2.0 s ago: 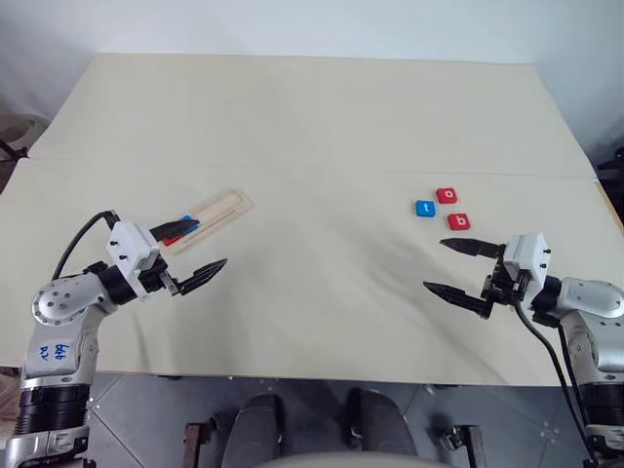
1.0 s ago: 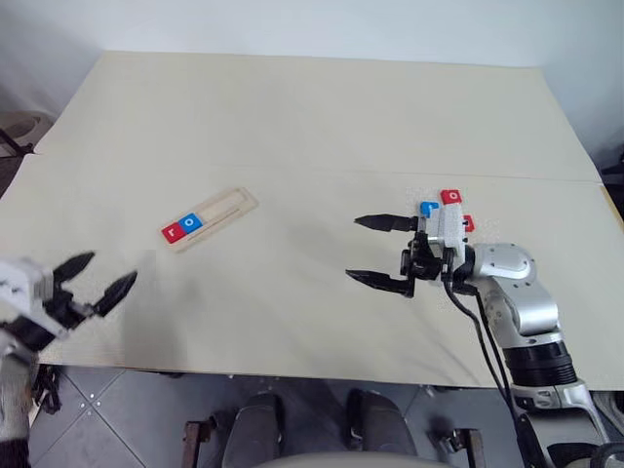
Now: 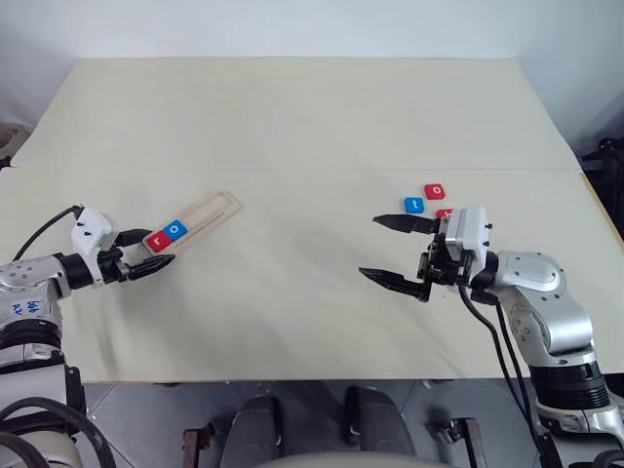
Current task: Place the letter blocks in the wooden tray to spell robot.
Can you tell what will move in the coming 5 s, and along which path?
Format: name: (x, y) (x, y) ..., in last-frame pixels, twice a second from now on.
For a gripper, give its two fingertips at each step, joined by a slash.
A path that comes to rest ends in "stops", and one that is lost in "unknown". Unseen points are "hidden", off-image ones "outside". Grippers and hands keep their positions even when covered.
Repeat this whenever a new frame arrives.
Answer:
wooden tray: (193, 224) (323, 248) (357, 275) (359, 279) (352, 277) stops
red letter r block: (159, 241) (285, 250) (317, 267) (320, 269) (313, 268) stops
blue letter o block: (175, 230) (304, 246) (336, 269) (338, 271) (332, 270) stops
red letter b block: (448, 216) (461, 222) (461, 222) (463, 223) (455, 219) (455, 219) (454, 219) (460, 234) (468, 264) (454, 286) (452, 283)
red letter o block: (435, 191) (449, 196) (449, 196) (451, 197) (443, 194) stops
blue letter t block: (414, 205) (428, 209) (428, 209) (430, 210) (422, 207) stops
left gripper: (153, 231)/(176, 255) (286, 235)/(292, 270) (321, 254)/(319, 290) (314, 227)/(316, 269) (222, 231)/(240, 273) (235, 240)/(254, 282) (246, 234)/(264, 278) (257, 228)/(274, 272) (267, 229)/(282, 273) (270, 235)/(284, 279) (275, 244)/(286, 292)
right gripper: (372, 218)/(358, 268) (434, 246)/(414, 288) (480, 288)/(452, 329) (493, 270)/(461, 307) (495, 208)/(454, 220) (471, 200)/(433, 211) (466, 206)/(438, 212) (470, 229)/(449, 232) (484, 256)/(456, 261) (485, 263)/(441, 279) (462, 265)/(449, 297)

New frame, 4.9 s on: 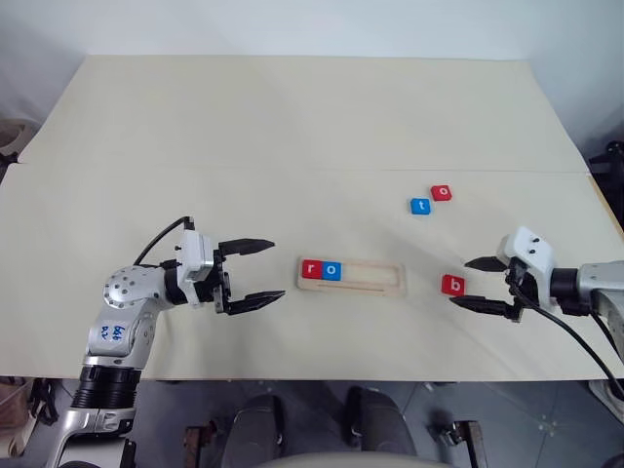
red letter b block: (452, 285) (450, 278) (354, 269) stops
right gripper: (464, 264)/(449, 299) (455, 270)/(449, 289) (357, 258)/(356, 281) (356, 254)/(356, 279) (356, 249)/(357, 277) (356, 256)/(355, 273) (359, 267)/(359, 276) (358, 273)/(358, 277) (355, 266)/(355, 270) (352, 259)/(352, 262) (347, 259)/(347, 262)

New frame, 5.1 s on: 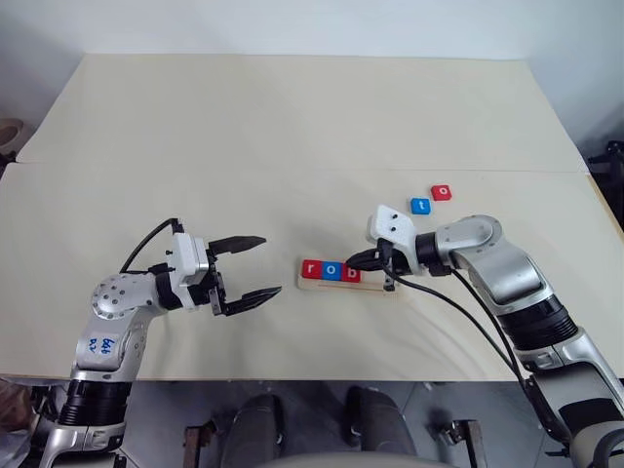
red letter o block: (441, 193) (449, 195) (441, 194) (440, 193) (442, 192) (442, 192) (441, 190) (448, 230) (440, 280) stops
left gripper: (266, 240)/(282, 287) (265, 240)/(281, 287) (261, 227)/(275, 271) (265, 229)/(279, 273) (268, 232)/(283, 276) (270, 229)/(287, 273) (273, 226)/(290, 270) (282, 227)/(295, 271) (287, 234)/(296, 279) (289, 243)/(296, 291) (290, 248)/(296, 298)
right gripper: (346, 261)/(346, 264) (420, 246)/(412, 259) (548, 281)/(504, 306) (508, 236)/(468, 257) (460, 192)/(426, 208) (458, 183)/(425, 189) (451, 188)/(431, 193) (460, 230)/(439, 234) (452, 274)/(433, 286) (447, 260)/(439, 296) (437, 254)/(435, 285)

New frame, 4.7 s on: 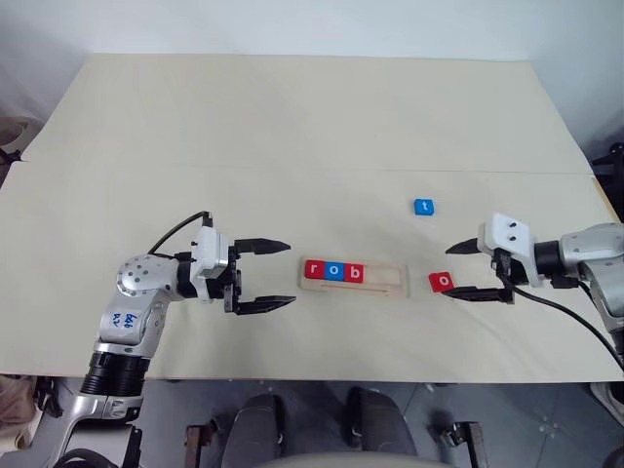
red letter o block: (441, 282) (441, 282) (441, 283) (441, 283) (441, 283) (438, 282) (409, 277) (374, 272) stops
right gripper: (445, 252)/(441, 292) (433, 256)/(432, 280) (433, 263)/(434, 283) (437, 270)/(440, 287) (436, 269)/(439, 290) (434, 267)/(437, 299) (408, 266)/(409, 288) (372, 260)/(373, 285) (383, 255)/(381, 287) (395, 260)/(393, 285) (386, 277)/(386, 281)

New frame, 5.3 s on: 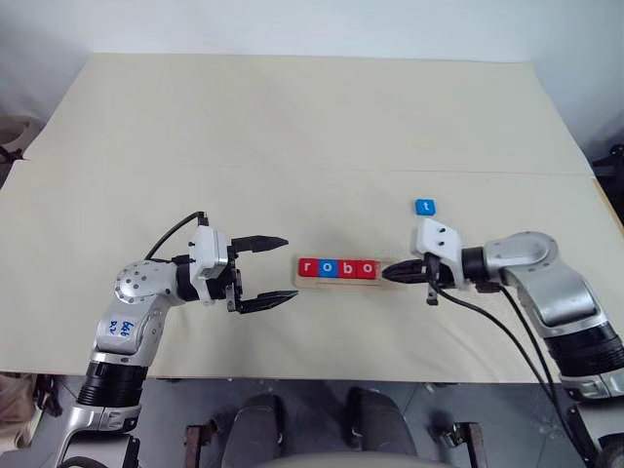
blue letter t block: (424, 207) (423, 206) (421, 206) (424, 207) (422, 207) (431, 224) (438, 263) (442, 274) (439, 273) (425, 267) (402, 263)
right gripper: (381, 272)/(381, 276) (415, 249)/(401, 259) (449, 226)/(420, 243) (456, 202)/(420, 220) (439, 198)/(403, 206) (446, 221)/(418, 227) (454, 259)/(428, 266) (465, 255)/(433, 278) (444, 253)/(443, 291) (430, 256)/(429, 280) (407, 251)/(408, 274)

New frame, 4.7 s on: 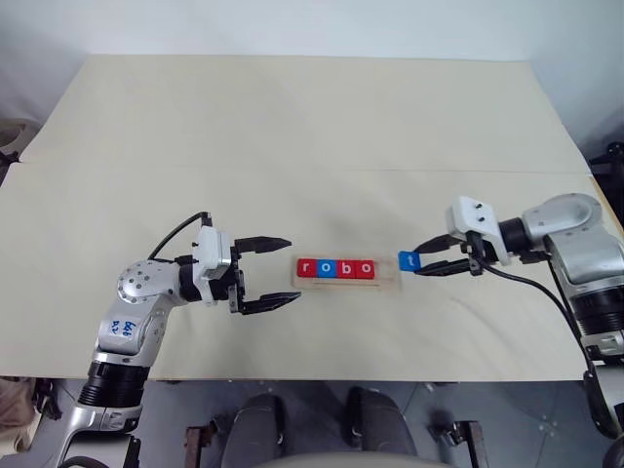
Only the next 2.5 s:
blue letter t block: (409, 260) (398, 265) (386, 270) stops
left gripper: (292, 243)/(302, 293) (288, 242)/(300, 292) (285, 242)/(297, 292) (286, 238)/(298, 289) (277, 239)/(291, 288) (238, 247)/(255, 290)
right gripper: (413, 251)/(413, 272) (403, 252)/(405, 274) (392, 253)/(396, 277) (395, 265)/(395, 269) (399, 266)/(397, 278) (443, 267)/(430, 312)

